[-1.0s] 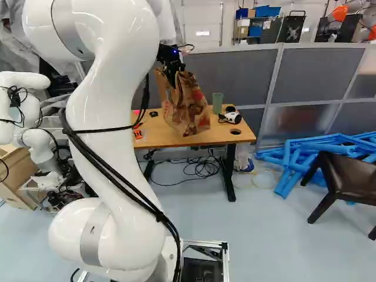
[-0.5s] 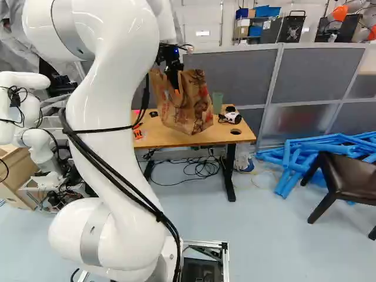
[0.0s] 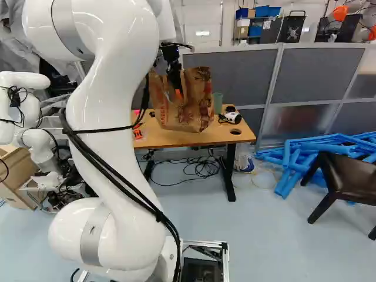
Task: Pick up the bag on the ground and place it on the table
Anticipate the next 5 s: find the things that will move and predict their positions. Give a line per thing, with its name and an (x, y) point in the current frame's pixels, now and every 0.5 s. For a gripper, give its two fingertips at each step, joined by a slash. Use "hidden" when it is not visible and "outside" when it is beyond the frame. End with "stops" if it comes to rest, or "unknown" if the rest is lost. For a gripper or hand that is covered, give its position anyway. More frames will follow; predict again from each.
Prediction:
brown paper bag: (182, 99) (182, 100) (180, 99) (178, 101) (178, 107) (176, 111) stops
black gripper with orange fingertips: (179, 98)/(180, 95) (180, 98)/(180, 96) (179, 98)/(179, 95) (178, 99)/(178, 96) (177, 103)/(177, 101) (175, 107)/(176, 103) (174, 106)/(175, 100) (172, 102)/(175, 95) (170, 98)/(174, 90) (167, 94)/(171, 84) (164, 92)/(169, 81)

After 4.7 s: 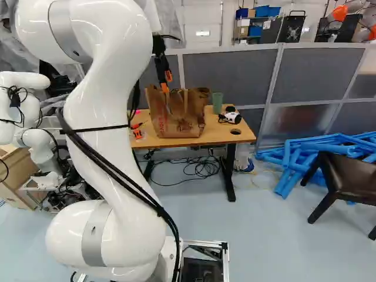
black gripper with orange fingertips: (166, 92)/(170, 81) (163, 92)/(168, 81) (160, 92)/(165, 80) (158, 93)/(163, 81) (157, 95)/(163, 82) (157, 100)/(165, 85) (158, 106)/(169, 88) (158, 112)/(172, 93) (158, 118)/(176, 99) (156, 123)/(180, 104) (152, 125)/(183, 111)

